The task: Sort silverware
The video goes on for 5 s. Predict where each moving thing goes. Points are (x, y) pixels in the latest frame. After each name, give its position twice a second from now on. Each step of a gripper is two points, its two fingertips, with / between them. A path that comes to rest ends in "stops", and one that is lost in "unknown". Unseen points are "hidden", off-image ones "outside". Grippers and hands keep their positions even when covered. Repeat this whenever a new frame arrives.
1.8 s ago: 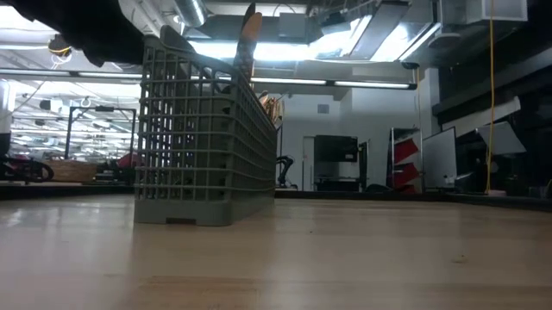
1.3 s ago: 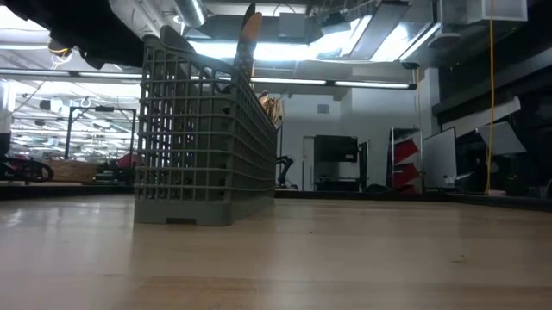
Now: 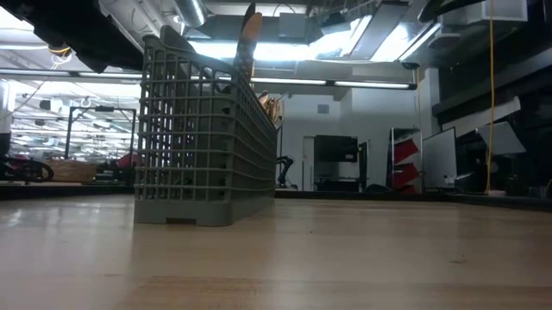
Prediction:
gold fork with green handle: hidden hidden hidden hidden (528, 239) (492, 232) (483, 230) (477, 230) (469, 230) (449, 189) (418, 85)
robot's left gripper: (147, 65)/(142, 59) (147, 65)/(142, 59) (147, 65)/(142, 58) (147, 65)/(142, 58) (147, 63)/(142, 57) (143, 10)/(136, 0) (131, 23)/(124, 14) (129, 29)/(122, 21) (127, 35)/(121, 27) (126, 38)/(119, 30) (124, 26)/(118, 18)
robot's right gripper: outside outside outside outside outside (518, 207)/(520, 207) (515, 211)/(516, 212) (483, 226)/(507, 228) (456, 237)/(486, 239) (453, 237)/(459, 237) (389, 81)/(390, 81)

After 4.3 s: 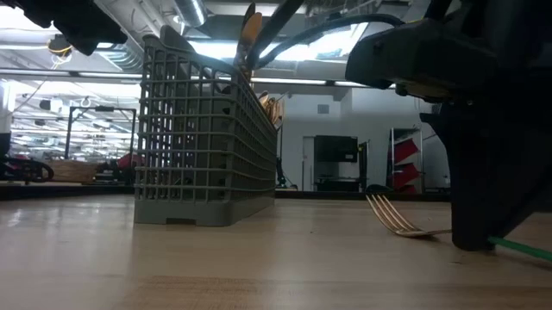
gold fork with green handle: (461, 231) (431, 127) hidden hidden (250, 45) (248, 61) (247, 77) (246, 87) (246, 88) stops
robot's left gripper: (126, 38)/(119, 30) (126, 34)/(119, 27) (123, 20)/(116, 11) (123, 20)/(116, 12) (122, 25)/(115, 18) (120, 33)/(112, 27) (142, 40)/(143, 38) (170, 26)/(173, 23) (189, 64)/(193, 61) (199, 75)/(203, 73) (208, 78)/(210, 77)
robot's right gripper: (462, 243)/(466, 244) (420, 157)/(424, 157) outside (267, 26)/(268, 26) (228, 47)/(229, 47) (223, 77)/(223, 77) (221, 84)/(221, 84) (218, 83)/(219, 83) stops

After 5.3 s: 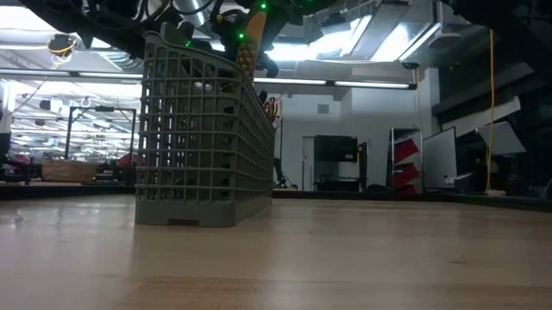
gold fork with green handle: (248, 93) (254, 110) (259, 127) (265, 138) stops
robot's left gripper: (210, 76)/(210, 76) (214, 66)/(215, 66) (222, 55)/(222, 55) (222, 55)/(223, 54) (210, 43)/(211, 41) (136, 45)/(134, 40) (139, 91)/(136, 86) (144, 100)/(141, 97) stops
robot's right gripper: (215, 83)/(217, 83) (215, 78)/(221, 79) (221, 19)/(229, 22) outside outside (384, 43)/(391, 41) (299, 54)/(300, 62) (337, 57)/(337, 61) (385, 112)/(385, 116) (409, 71)/(405, 78) (432, 70)/(427, 77)

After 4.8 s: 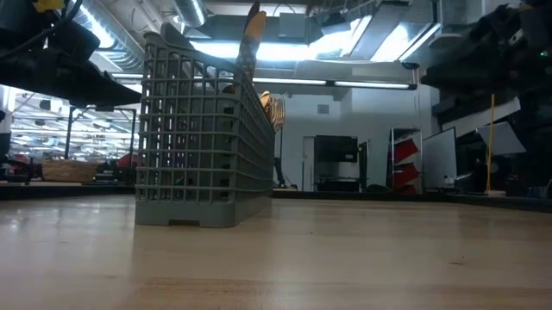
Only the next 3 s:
robot's right gripper: (426, 65)/(421, 72) (440, 80)/(434, 85) (434, 83)/(431, 86) (428, 81)/(425, 84) stops

